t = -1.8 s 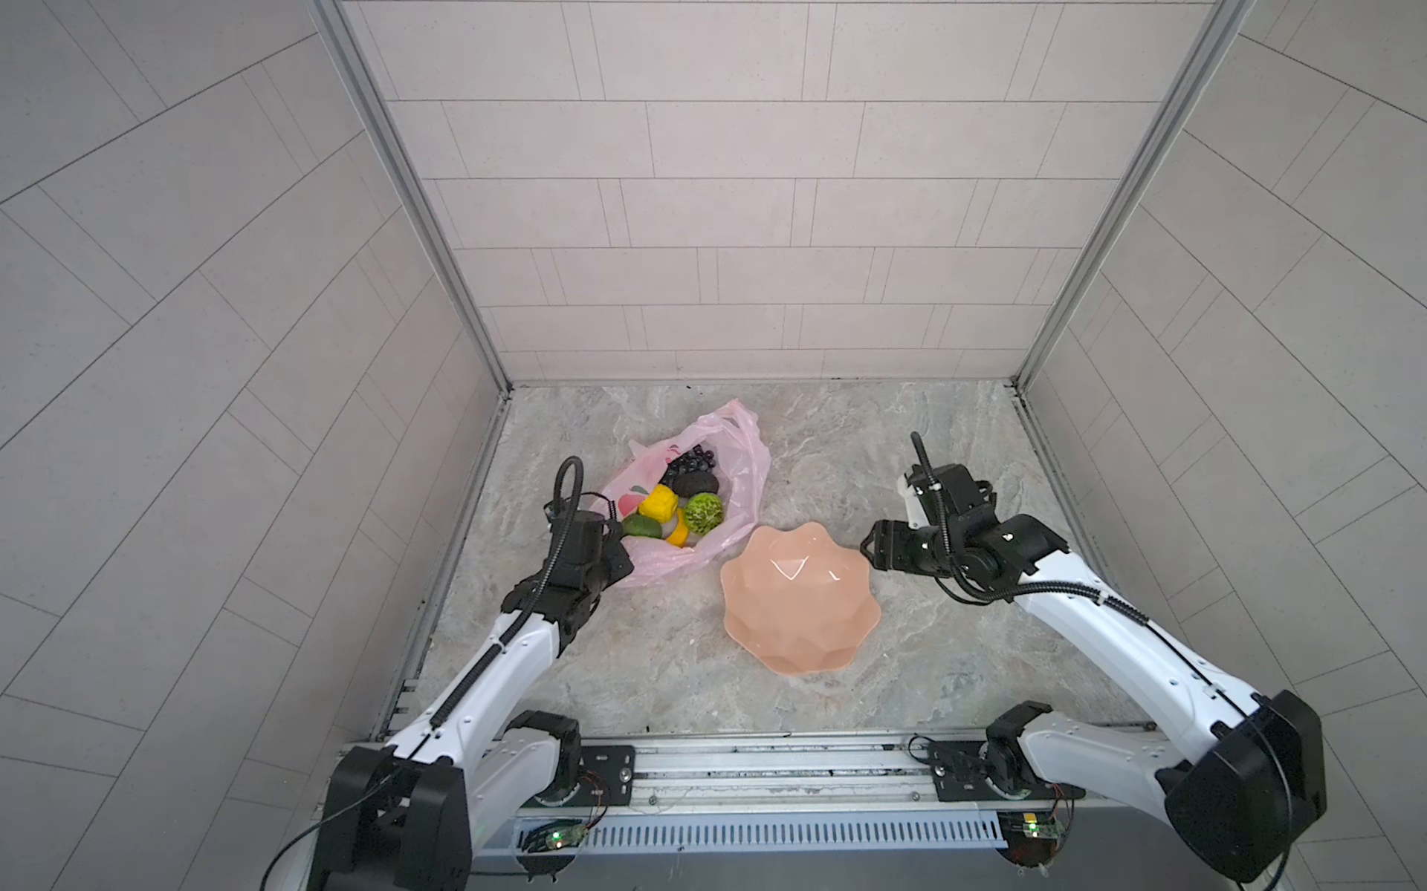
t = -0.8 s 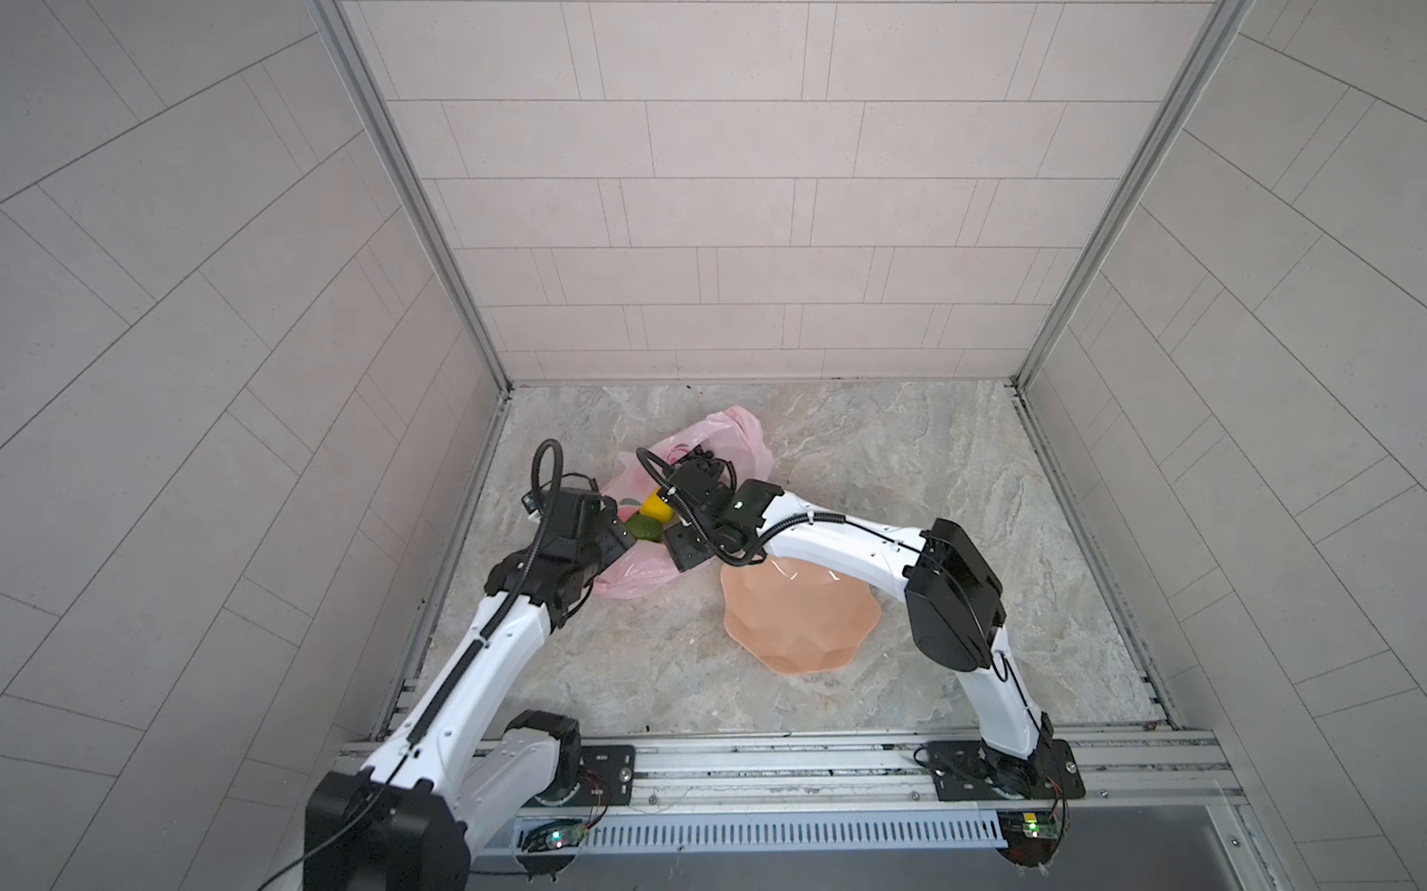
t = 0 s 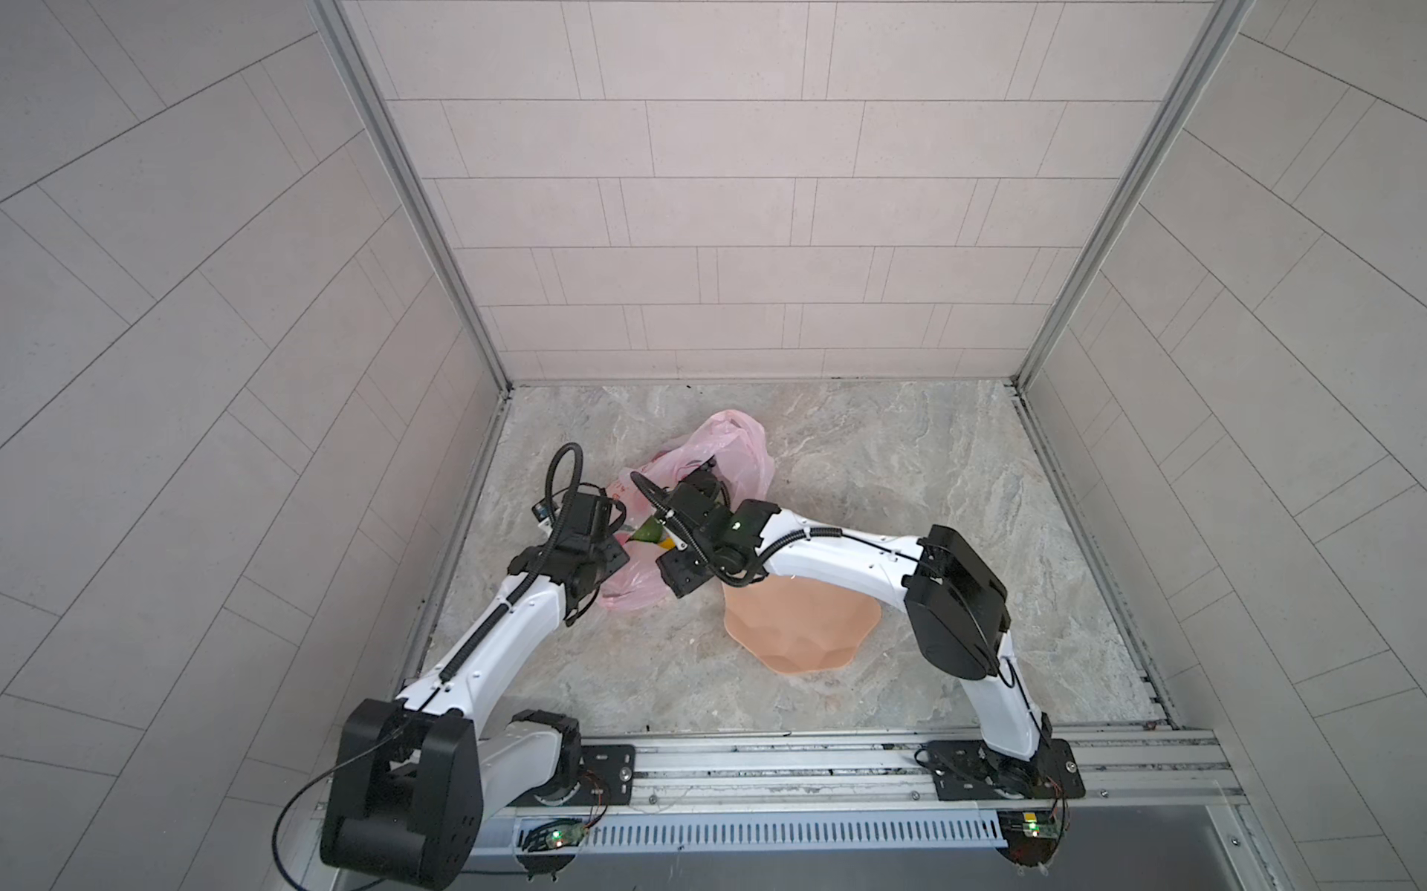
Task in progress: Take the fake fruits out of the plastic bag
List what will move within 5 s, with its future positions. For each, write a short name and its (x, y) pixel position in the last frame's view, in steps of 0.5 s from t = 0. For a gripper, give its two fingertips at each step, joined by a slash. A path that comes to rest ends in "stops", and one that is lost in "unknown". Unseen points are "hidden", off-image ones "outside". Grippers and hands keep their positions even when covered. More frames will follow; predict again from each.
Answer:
bumpy green custard apple: hidden hidden hidden hidden hidden hidden (705, 488) (763, 527) (785, 564) (790, 575) (796, 579)
right gripper: (664, 555)/(682, 539) (673, 523)/(689, 501) (675, 521)/(698, 500) (671, 510)/(696, 492) (667, 503)/(692, 485) (670, 500)/(693, 482) (693, 501)/(706, 476) (759, 542)/(766, 512) (779, 579)/(785, 548) (781, 589)/(788, 556) (782, 591)/(790, 554)

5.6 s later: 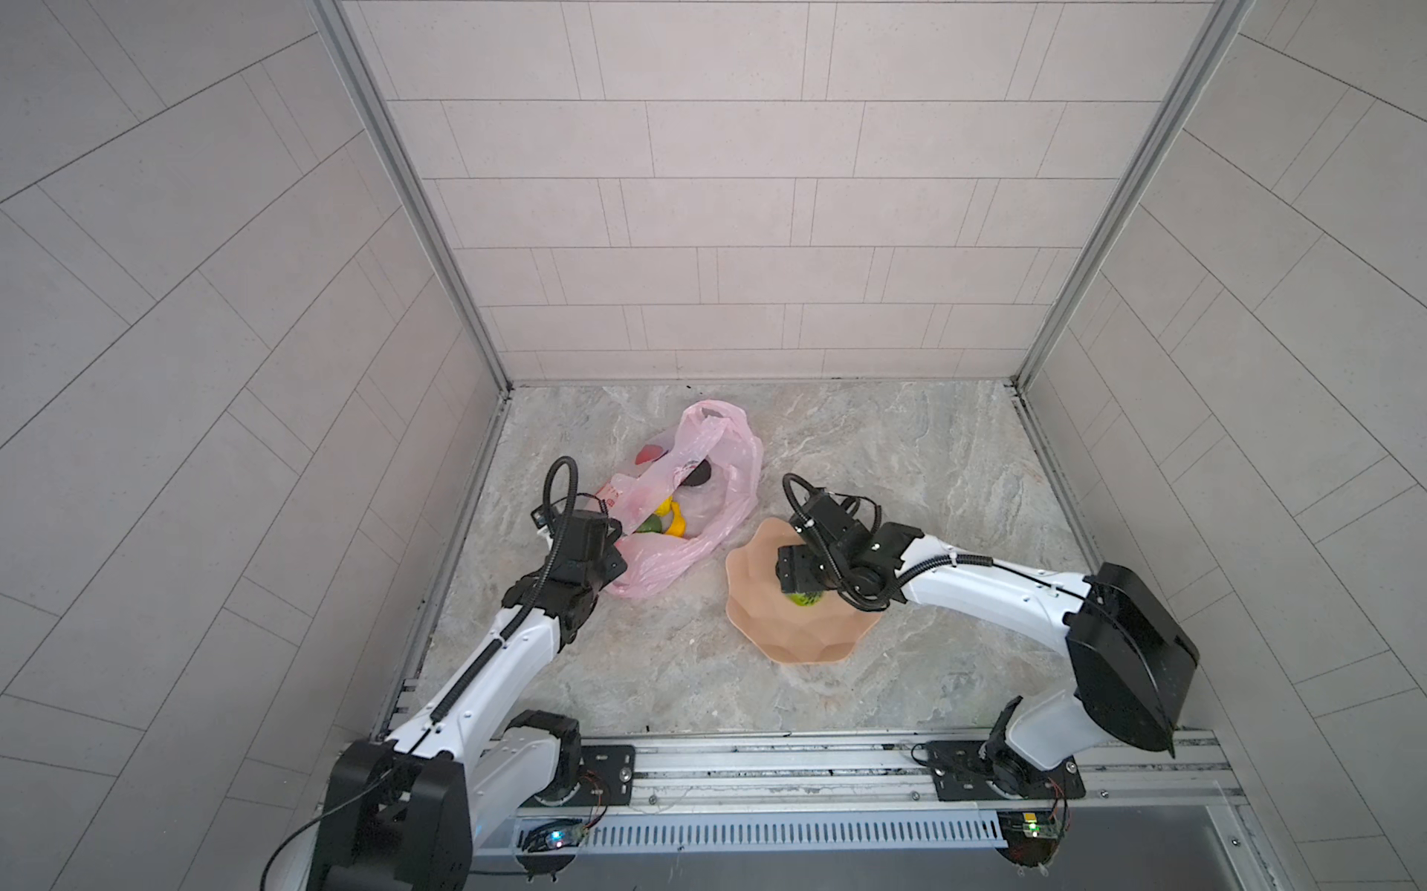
pink plastic bag: (682, 499) (676, 503) (673, 506) (673, 508) (660, 506) (649, 519) stops
yellow lemon: (662, 506) (664, 508) hidden hidden (653, 497) (635, 517) (632, 519) (629, 519) hidden hidden hidden
black avocado: (689, 470) (691, 472) (691, 472) hidden (687, 472) (660, 488) (646, 490) hidden hidden hidden hidden
green avocado: (649, 523) (651, 526) hidden hidden (640, 523) (627, 544) stops
left gripper: (609, 528)/(624, 537) (600, 530)/(618, 541) (656, 499)/(676, 510) (678, 483)/(696, 495) (618, 492)/(624, 497) (589, 510)/(595, 515) stops
right gripper: (783, 593)/(792, 552) (727, 541)/(727, 515) (713, 515)/(716, 488) (742, 515)/(745, 490) (696, 512)/(698, 488) (687, 519)/(689, 492) (651, 531)/(654, 500) (633, 535)/(637, 503) (623, 535)/(629, 503) stops

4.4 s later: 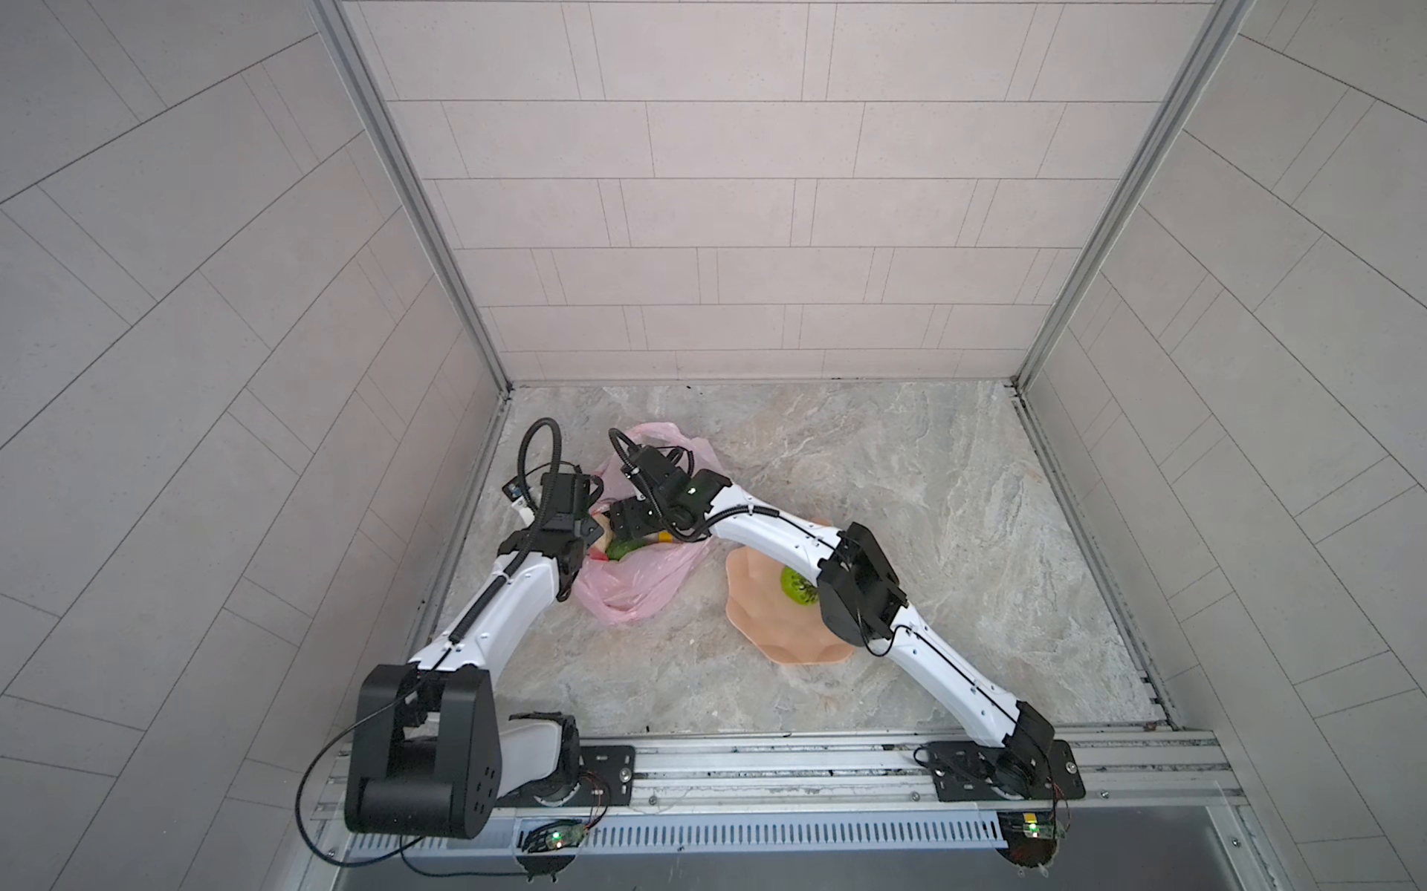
yellow lemon: hidden hidden (651, 503) (690, 498) (770, 525) hidden hidden hidden hidden hidden hidden
right gripper: (618, 532)/(627, 503) (621, 532)/(630, 503) (637, 522)/(648, 493) (681, 514)/(696, 485) (761, 541)/(778, 512) (807, 579)/(825, 552) (792, 601)/(818, 581) (787, 615)/(814, 595) stops

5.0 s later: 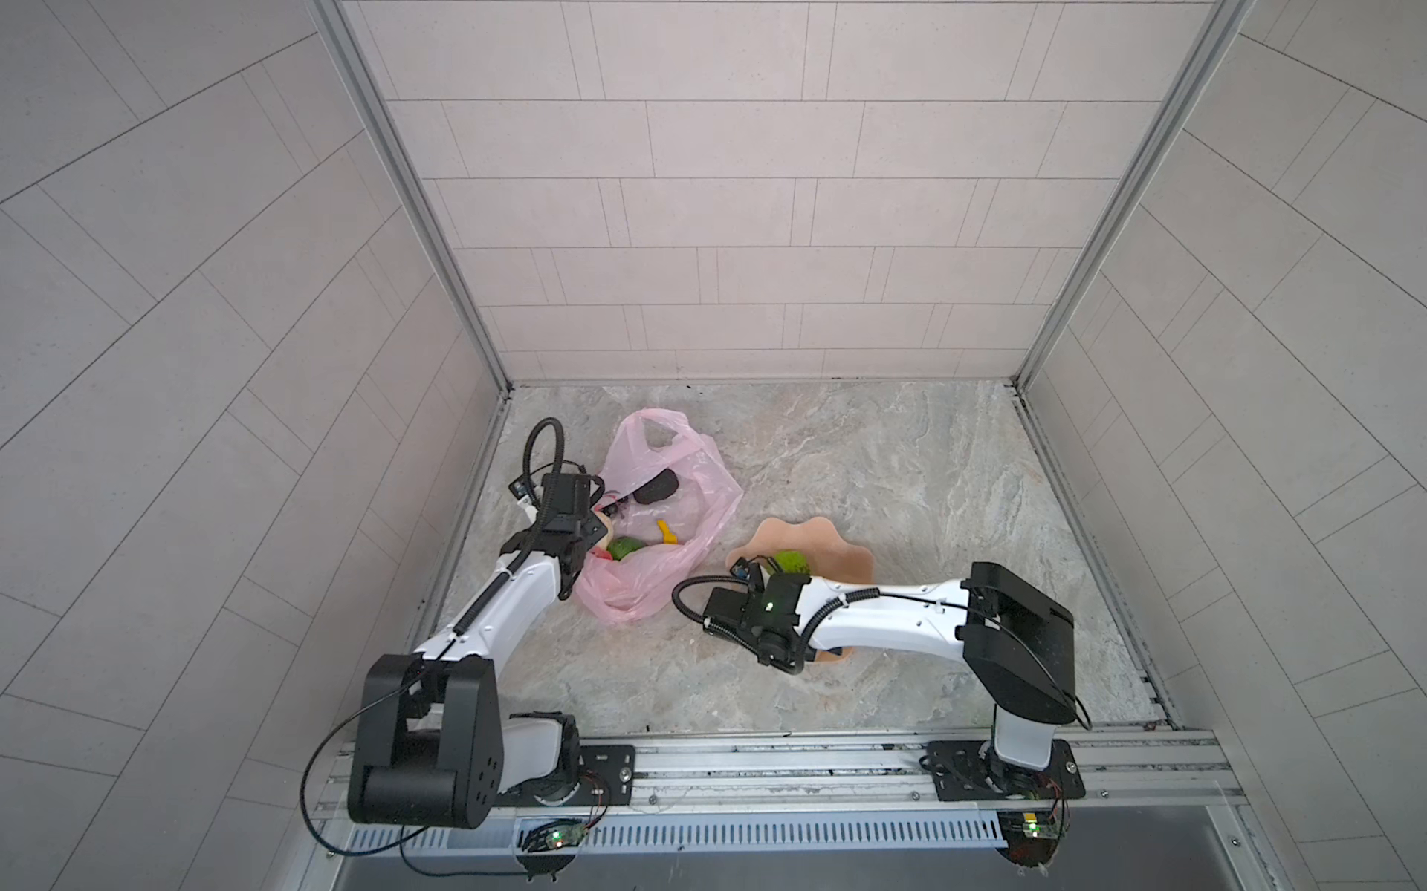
dark grape bunch: (620, 499) (635, 477) (649, 463) (628, 484) stops
left gripper: (593, 517)/(600, 521) (606, 501)/(613, 506) (629, 472)/(635, 477) (608, 504)/(615, 508) stops
right gripper: (783, 624)/(816, 595) (763, 599)/(792, 572) (749, 535)/(769, 510) (658, 520)/(675, 495) (638, 503)/(654, 476) (635, 497)/(649, 472) (632, 495)/(644, 472) (631, 495)/(642, 472) (640, 502)/(651, 478) (651, 509)/(662, 482) (673, 508)/(685, 481)

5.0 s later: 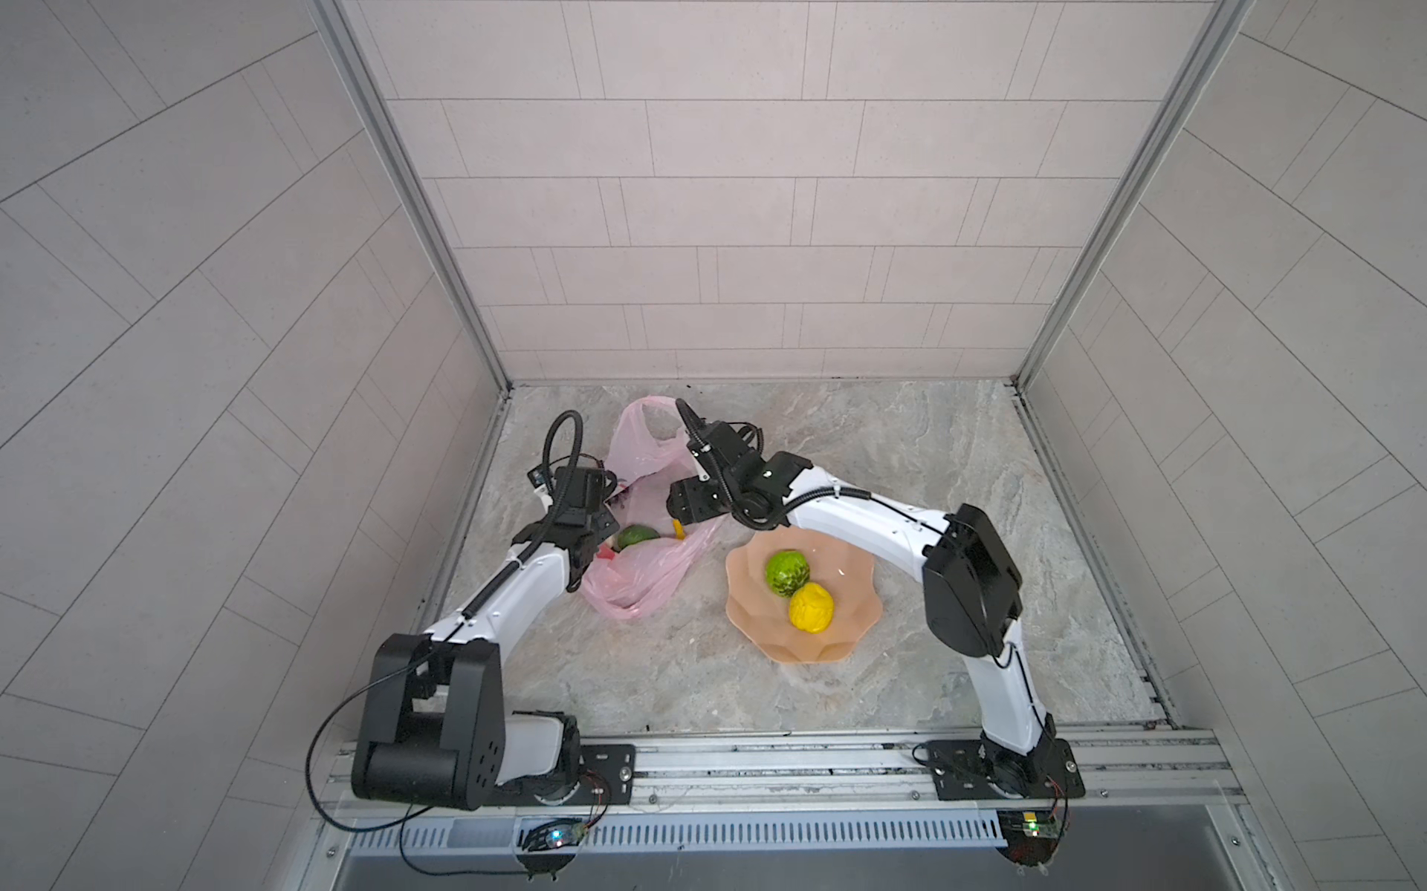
black avocado: (680, 495) (776, 515) (814, 550) (816, 559) (818, 567) (818, 572) (815, 580) stops
left gripper: (604, 510)/(611, 515) (604, 510)/(611, 515) (604, 510)/(611, 515) (604, 510)/(611, 515) (604, 510)/(611, 515) (604, 510)/(611, 515) (600, 513)/(606, 518) (597, 516)/(603, 520) (594, 518)/(601, 522) (586, 521)/(593, 526) (579, 525)/(586, 529)
right gripper: (673, 508)/(685, 481) (769, 528)/(780, 501) (805, 563)/(818, 537) (807, 570)/(821, 544) (809, 576)/(825, 551) (807, 584)/(827, 548) (739, 542)/(752, 510) (681, 529)/(695, 501) (637, 537)/(655, 513) (624, 550)/(643, 527) (611, 563)/(631, 541)

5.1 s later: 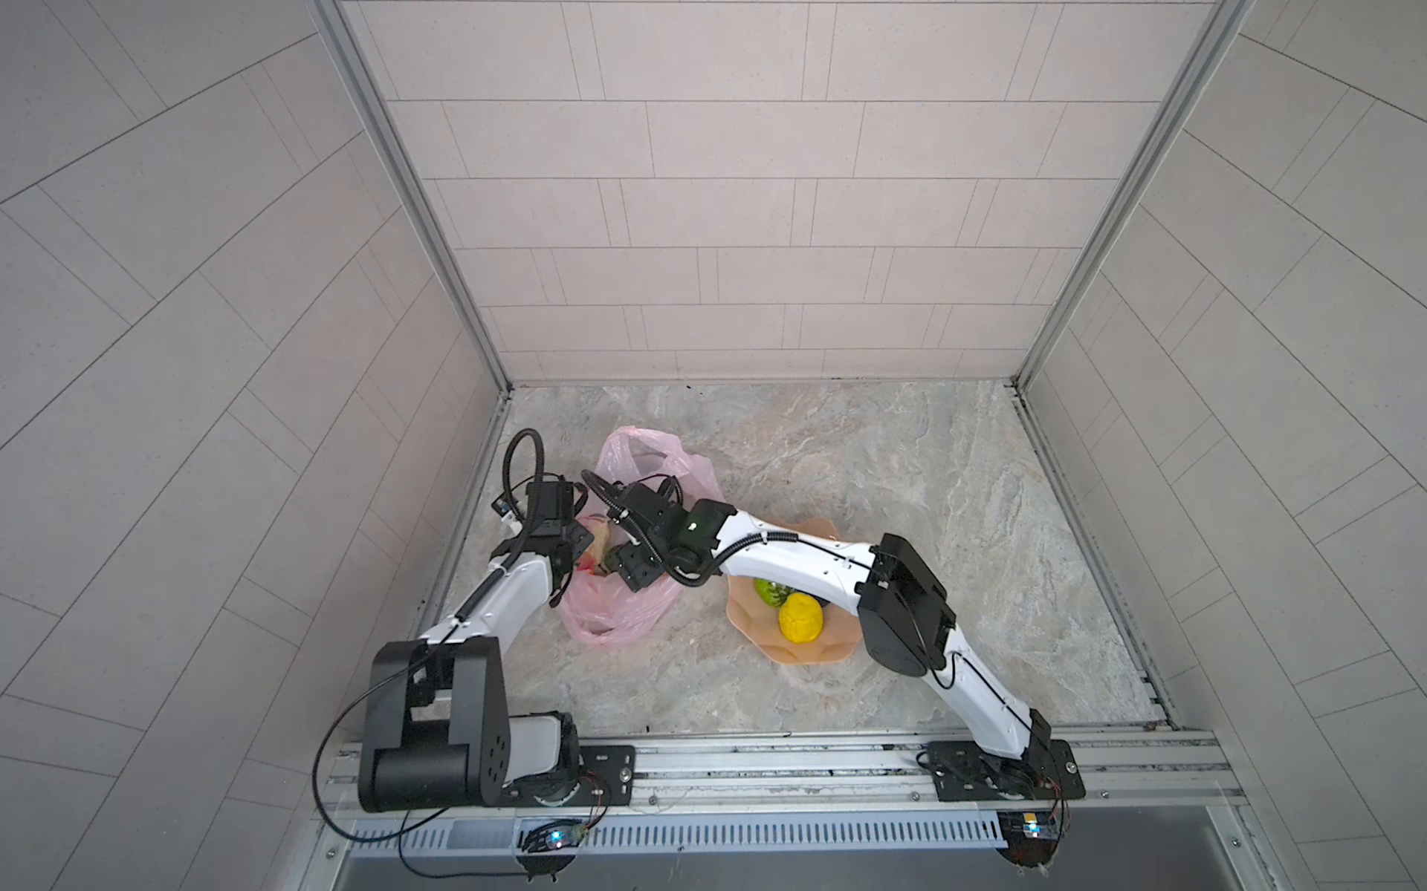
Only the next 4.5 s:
green avocado: (620, 557) hidden hidden hidden (651, 532) (710, 535) (796, 570) hidden hidden hidden
right gripper: (609, 566)/(629, 544) (611, 564)/(629, 544) (611, 559)/(629, 539) (620, 557)/(638, 537) (642, 546)/(660, 523) (704, 549)/(722, 524) (789, 586)/(807, 561) (827, 615)/(846, 593) (826, 626)/(846, 604) (823, 628)/(843, 606)

